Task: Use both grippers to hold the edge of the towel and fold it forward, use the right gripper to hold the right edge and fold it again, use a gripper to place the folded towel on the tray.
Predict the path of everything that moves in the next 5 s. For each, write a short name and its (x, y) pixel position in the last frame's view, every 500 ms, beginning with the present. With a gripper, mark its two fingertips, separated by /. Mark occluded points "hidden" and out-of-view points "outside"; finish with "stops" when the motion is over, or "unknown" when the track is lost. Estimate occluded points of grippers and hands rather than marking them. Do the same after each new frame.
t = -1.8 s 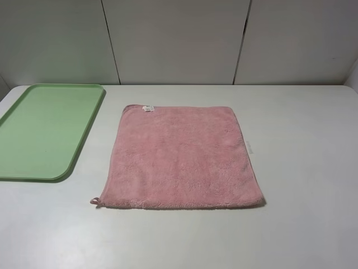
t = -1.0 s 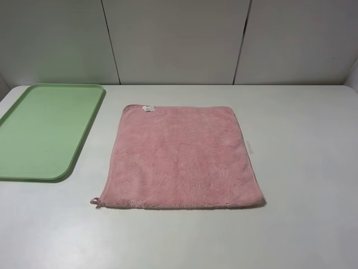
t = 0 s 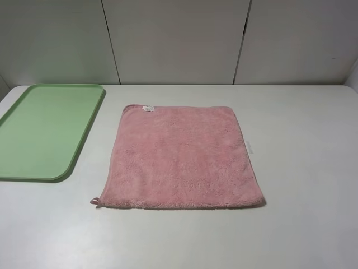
left gripper: outside outside outside (63, 218)/(79, 140) (88, 221)/(105, 150) (111, 225)/(128, 160) (111, 231)/(128, 166) (108, 237)/(126, 172) (113, 230)/(127, 167) (112, 218)/(121, 158) (116, 219)/(124, 164)
right gripper: outside outside outside (254, 194)/(263, 129) (245, 203)/(248, 140) (236, 211)/(234, 151) (235, 215)/(230, 158) (237, 216)/(231, 162) (237, 217)/(231, 165) stops

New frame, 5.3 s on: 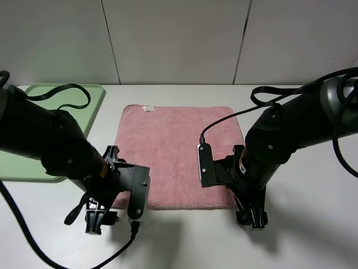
pink towel: (181, 159) (181, 161) (182, 161) (182, 162) (182, 160) (176, 157) (168, 165) (158, 181) (160, 175) (161, 165) (168, 164)
left gripper: (119, 219)/(126, 167) (121, 201)/(124, 187) (122, 196)/(123, 191) (122, 196)/(123, 191) (119, 194)/(120, 189) (98, 186)/(99, 182) (69, 190)/(71, 185) (44, 204)/(46, 198) (48, 186)/(50, 180) (55, 160)/(57, 155) (84, 151)/(85, 147)
right gripper: (237, 217)/(231, 165) (235, 213)/(231, 174) (230, 194)/(230, 189) (231, 195)/(231, 190) (233, 193)/(232, 188) (235, 186)/(235, 181) (233, 195)/(233, 190) (229, 218)/(229, 213) (228, 196)/(228, 190) (223, 146)/(223, 141) (224, 139)/(224, 134)

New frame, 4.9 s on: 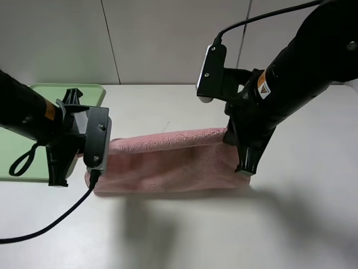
pink towel: (167, 163) (169, 165) (170, 168) (173, 172) stops
left gripper: (81, 152)/(82, 148) (91, 148)/(92, 143) (102, 147)/(102, 133) (111, 155)/(108, 109) (109, 159)/(103, 109) (86, 153)/(76, 104) (37, 149)/(18, 106) outside outside outside outside
right gripper: (225, 138)/(225, 133) (222, 141)/(222, 136) (219, 147)/(220, 133) (216, 158)/(220, 113) (216, 156)/(220, 110) (215, 157)/(221, 111) (214, 160)/(224, 114) (211, 162)/(225, 116) (208, 163)/(226, 118) (207, 164)/(226, 120) (194, 166)/(228, 128)

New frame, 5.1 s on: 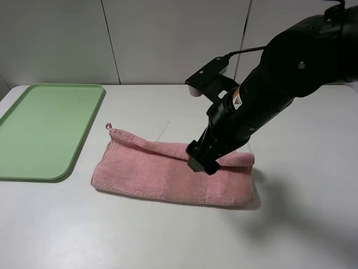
pink towel: (173, 171) (173, 171) (173, 171) (173, 171) (173, 171) (173, 169) (173, 169) (173, 169) (173, 169) (174, 168) (182, 168)
right gripper: (192, 167)/(229, 130) (188, 165)/(232, 136) (184, 156)/(232, 149) (183, 166)/(229, 165) (190, 171)/(234, 173) (209, 163)/(253, 164) (223, 166)/(266, 165) (226, 171)/(267, 169) (223, 176)/(262, 175) (226, 174)/(245, 173) (236, 171)/(241, 170)

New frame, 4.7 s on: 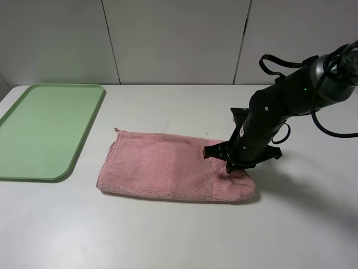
pink towel: (175, 168) (188, 168) (207, 159) (227, 150) (239, 145) (226, 149) (213, 154) stops
right gripper: (229, 172)/(233, 172) (242, 169)/(247, 168) (255, 149)/(259, 148) (267, 129)/(271, 128) (269, 116)/(273, 115) (240, 126)/(243, 125) (211, 135)/(214, 134) (205, 142)/(223, 134) (199, 149)/(233, 133) (219, 153)/(260, 127) (256, 165)/(295, 139)

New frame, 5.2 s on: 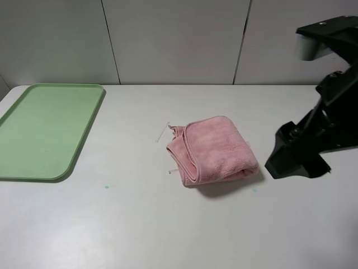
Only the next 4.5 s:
right gripper: (271, 173)/(308, 150) (319, 201)/(357, 182) outside outside outside outside outside outside outside outside

